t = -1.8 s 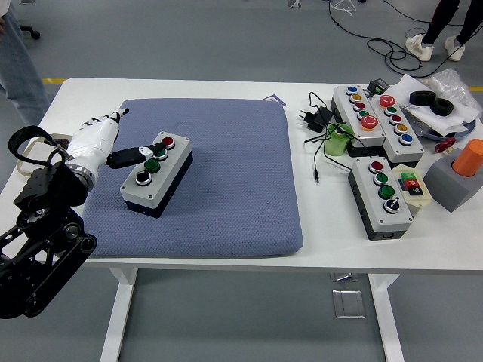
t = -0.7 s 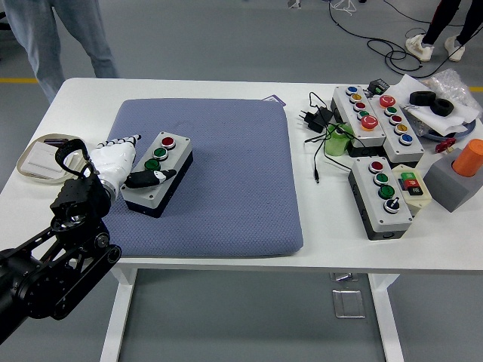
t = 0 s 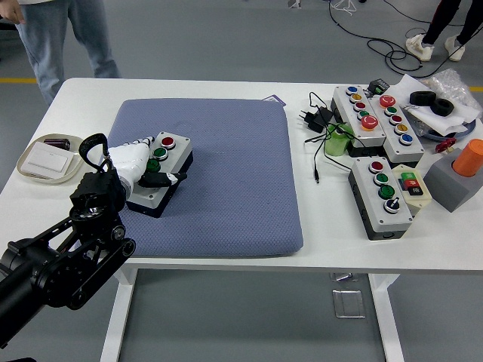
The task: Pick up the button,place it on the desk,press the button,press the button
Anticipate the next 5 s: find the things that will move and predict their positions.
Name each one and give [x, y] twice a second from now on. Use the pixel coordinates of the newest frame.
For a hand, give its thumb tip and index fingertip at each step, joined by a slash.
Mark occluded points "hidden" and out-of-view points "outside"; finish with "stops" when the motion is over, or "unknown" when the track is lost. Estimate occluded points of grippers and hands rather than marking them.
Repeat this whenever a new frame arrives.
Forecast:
grey push-button box: [157, 174] [157, 174] [156, 175] [159, 176] [184, 185] [209, 194] [211, 200] stops
white and black robot hand: [186, 176]/[153, 140] [186, 177]/[152, 140] [181, 175]/[149, 145] [182, 175]/[152, 150] [202, 187]/[185, 156] [218, 206]/[218, 166] [221, 207]/[220, 174] [224, 183]/[227, 160] [223, 149]/[236, 127] [225, 156]/[243, 148] [217, 172]/[232, 170]

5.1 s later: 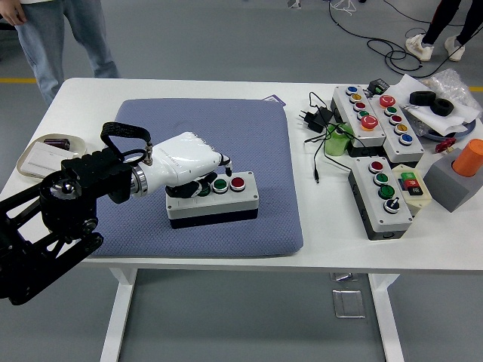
white and black robot hand: [215, 176]/[229, 175] [209, 183]/[222, 182] [205, 186]/[218, 183] [215, 169]/[228, 168] [223, 173]/[236, 172] [224, 180]/[237, 177] [224, 185]/[237, 181] [219, 164]/[232, 161] [167, 103]/[171, 86] [103, 65]/[104, 53] [61, 62]/[73, 67]
bystander's hand: [25, 20]/[17, 25] [26, 20]/[18, 24] [28, 18]/[21, 23] [37, 12]/[31, 16] [23, 11]/[16, 14] [18, 20]/[10, 26] outside outside outside outside outside

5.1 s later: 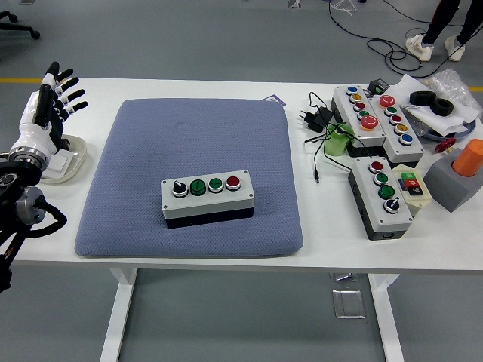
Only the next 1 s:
white and black robot hand: [56, 63]/[72, 71] [59, 69]/[78, 76] [61, 69]/[81, 76]

